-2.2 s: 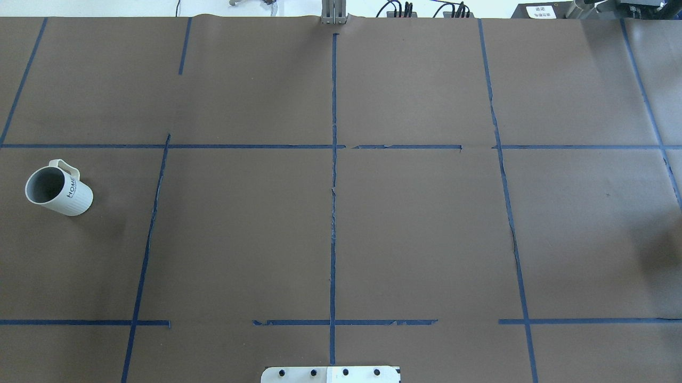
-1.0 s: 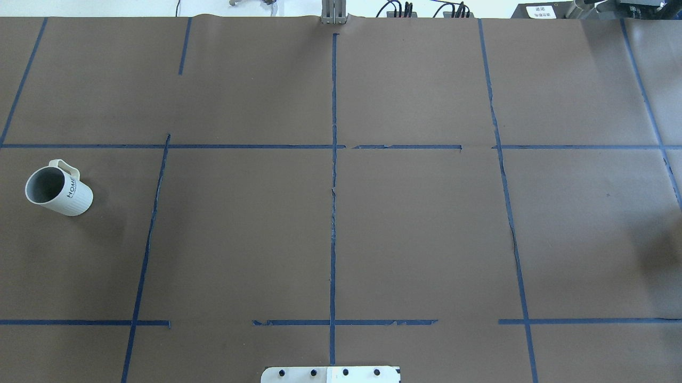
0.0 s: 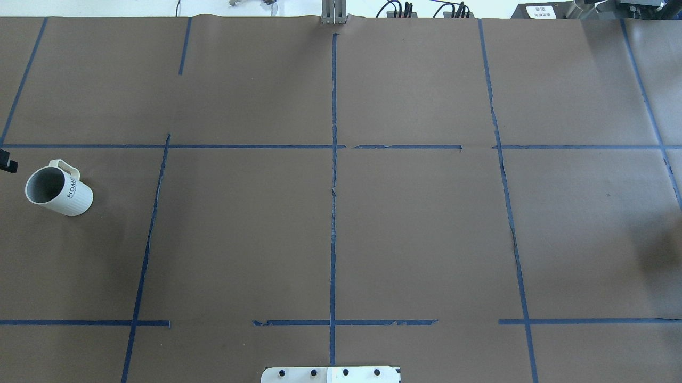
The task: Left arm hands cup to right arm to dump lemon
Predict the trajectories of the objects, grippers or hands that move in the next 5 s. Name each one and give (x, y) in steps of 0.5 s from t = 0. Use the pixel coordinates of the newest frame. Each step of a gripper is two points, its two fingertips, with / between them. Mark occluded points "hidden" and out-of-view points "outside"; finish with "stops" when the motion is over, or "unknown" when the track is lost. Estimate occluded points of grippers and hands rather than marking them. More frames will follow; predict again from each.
white mug: (60, 189) (60, 189) (63, 187) (66, 183) (69, 180) (114, 157) (185, 143) (234, 138) (259, 134) (283, 134) (307, 140)
robot's left gripper: outside/(11, 166) outside/(40, 184) (14, 188)/(45, 188) (32, 187)/(34, 187) (37, 180)/(39, 180) (80, 147)/(82, 147) (159, 143)/(161, 142) (211, 141)/(213, 140) (233, 137)/(234, 136) (261, 137)/(262, 136) (281, 146)/(283, 145)
robot's right gripper: outside outside outside outside outside outside (608, 142)/(628, 113) (496, 134)/(519, 105) (380, 144)/(409, 112) (329, 171)/(365, 138) (324, 181)/(360, 149)

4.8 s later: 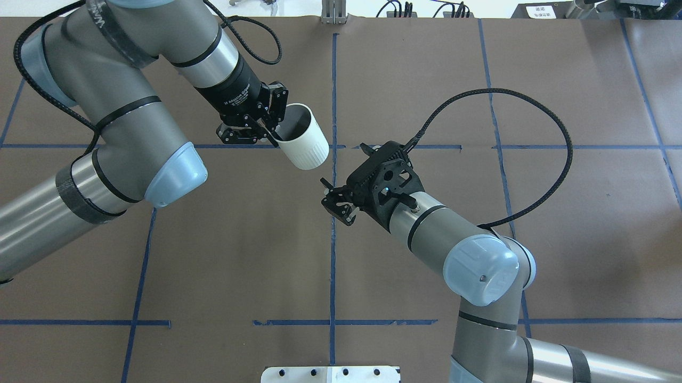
white mug: (302, 136) (317, 146) (333, 154) (336, 156) (337, 157) (338, 158) (337, 163) (349, 165) (413, 156) (495, 149) (584, 166)
robot's left gripper: (277, 143)/(278, 141) (291, 152)/(292, 151) (307, 160)/(309, 159) (314, 166)/(315, 165) (317, 169)/(318, 167) (311, 175)/(323, 165) (275, 166)/(318, 133) (226, 173)/(269, 156) (180, 168)/(223, 169) (163, 163)/(207, 168) (171, 173)/(216, 176)
robot's right gripper: (324, 179)/(361, 148) (323, 182)/(360, 150) (322, 182)/(359, 150) (323, 181)/(360, 150) (323, 181)/(360, 150) (320, 177)/(353, 149) (320, 183)/(353, 155) (331, 184)/(363, 157) (390, 164)/(425, 146) (464, 156)/(501, 139) (558, 179)/(593, 162)

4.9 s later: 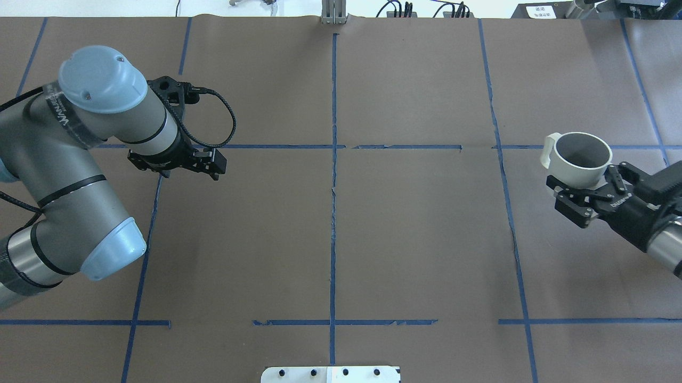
white mug: (578, 163) (641, 187) (675, 188) hidden hidden hidden hidden hidden hidden hidden hidden
robot's left gripper: (171, 172)/(215, 175) (174, 176)/(218, 178) (178, 182)/(222, 184) (182, 187)/(226, 189) stops
robot's right gripper: (549, 177)/(585, 159) (621, 198)/(647, 185) outside outside outside outside outside outside outside outside outside

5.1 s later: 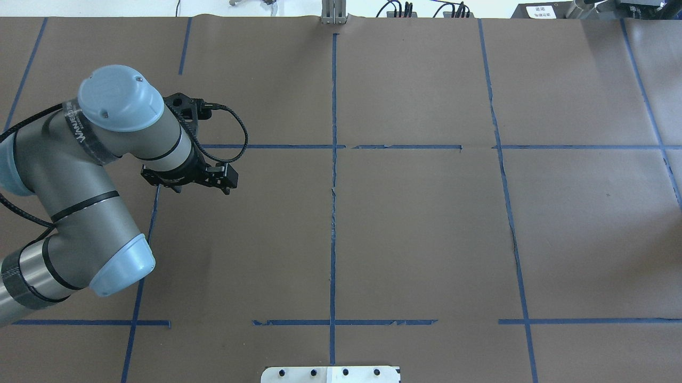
white mug: hidden hidden hidden (641, 97) (568, 93) (462, 88) (380, 125) (340, 151) (327, 153) stops
robot's left gripper: (182, 187)/(226, 189) (183, 187)/(227, 189) (185, 187)/(229, 189) (193, 187)/(237, 189) (195, 185)/(240, 184) (219, 172)/(262, 160) (231, 151)/(273, 134) (250, 141)/(288, 124) (266, 145)/(302, 128) (279, 160)/(310, 146) (284, 164)/(309, 153)
robot's right gripper: outside outside outside (663, 113)/outside (548, 91)/(571, 72) (449, 95)/(477, 78) (356, 143)/(389, 125) (324, 166)/(358, 148) (310, 167)/(345, 149) stops

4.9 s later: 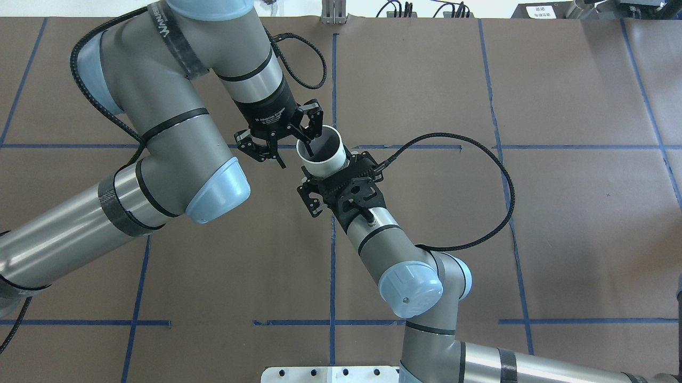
white mug: (323, 154) (321, 157) (316, 157) (314, 156) (314, 156) (318, 156) (313, 150) (285, 120) (257, 91) (177, 91) (107, 108)
robot's left gripper: (284, 164)/(309, 153) (285, 164)/(310, 153) (286, 165)/(309, 155) (289, 166)/(305, 160) (291, 167)/(303, 161) (296, 164)/(298, 164) (299, 162)/(301, 161) (283, 137)/(284, 137) (234, 93)/(236, 92) (153, 90)/(155, 89) (78, 107)/(80, 107)
robot's right gripper: (306, 168)/(341, 149) (305, 170)/(340, 151) (299, 170)/(335, 151) (297, 169)/(333, 150) (298, 169)/(333, 151) (299, 173)/(339, 152) (300, 173)/(339, 152) (299, 174)/(339, 153) (299, 172)/(340, 151) (310, 151)/(351, 132) (349, 114)/(388, 97)

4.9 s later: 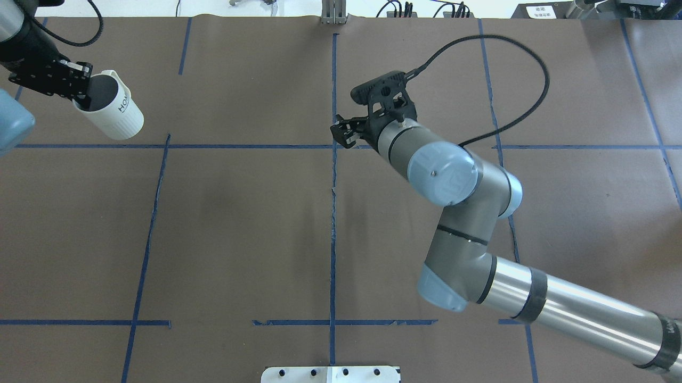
white mug: (110, 105) (84, 131) (58, 156) (33, 181) (38, 189) (44, 196) (49, 202) stops
robot's left gripper: (83, 104)/(85, 104) (27, 144)/(29, 144) outside (2, 181)/(4, 181) (23, 194)/(25, 194) (25, 199)/(27, 199) (18, 200)/(32, 201) outside outside outside outside
robot's right gripper: (343, 118)/(381, 100) (430, 94)/(469, 82) (531, 89)/(569, 80) (626, 104)/(661, 91) (668, 127)/outside (674, 134)/outside outside outside outside outside outside

